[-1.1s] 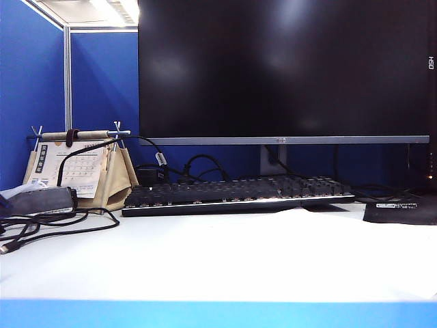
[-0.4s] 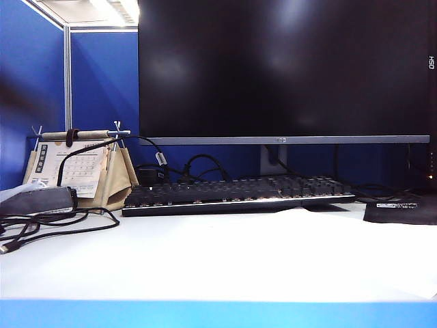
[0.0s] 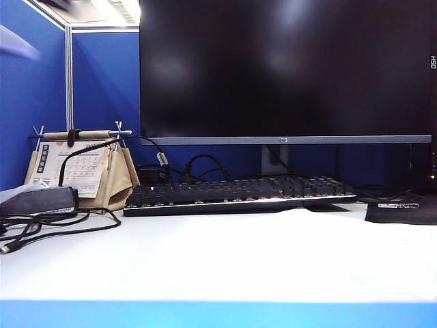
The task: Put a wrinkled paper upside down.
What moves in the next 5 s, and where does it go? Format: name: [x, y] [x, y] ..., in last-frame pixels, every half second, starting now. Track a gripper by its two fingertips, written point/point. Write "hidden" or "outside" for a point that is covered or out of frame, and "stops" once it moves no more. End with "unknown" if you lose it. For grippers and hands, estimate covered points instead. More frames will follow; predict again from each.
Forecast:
wrinkled white paper sheet: [356, 243] [356, 243] [356, 243] [356, 243] [356, 243] [356, 243] [343, 244] [349, 243] [366, 220] [372, 104] [296, 102]
robot's left gripper: [18, 46]/[58, 10] [95, 83]/[132, 49] [102, 71]/[137, 35] [107, 63]/[139, 33] [107, 64]/[138, 33] [105, 67]/[137, 36] [105, 67]/[137, 36] [104, 67]/[137, 36] [105, 67]/[137, 36] [107, 63]/[139, 32] [106, 64]/[138, 33]
robot's right gripper: outside outside outside outside outside outside [414, 229]/outside outside outside outside [349, 19]/[351, 20]

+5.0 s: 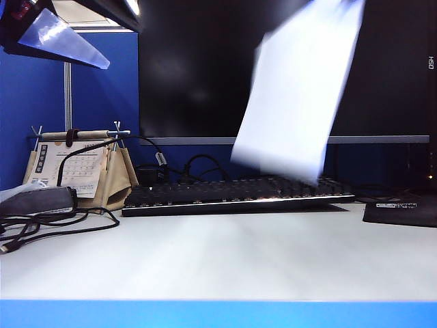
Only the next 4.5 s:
wrinkled white paper sheet: [298, 91] [280, 171] [281, 208] [296, 230] [318, 232] [325, 244] [329, 251] stops
robot's left gripper: [106, 64]/[138, 33] [106, 64]/[139, 32] [107, 64]/[140, 30] [100, 71]/[135, 40] [96, 63]/[133, 37] outside outside outside outside outside
robot's right gripper: [353, 6]/[355, 7] [325, 94]/[327, 95] [329, 180]/[331, 180] [341, 212]/[343, 212] [337, 222]/[339, 221] [324, 247]/[342, 247] [314, 132]/[338, 143] [432, 77]/outside outside outside

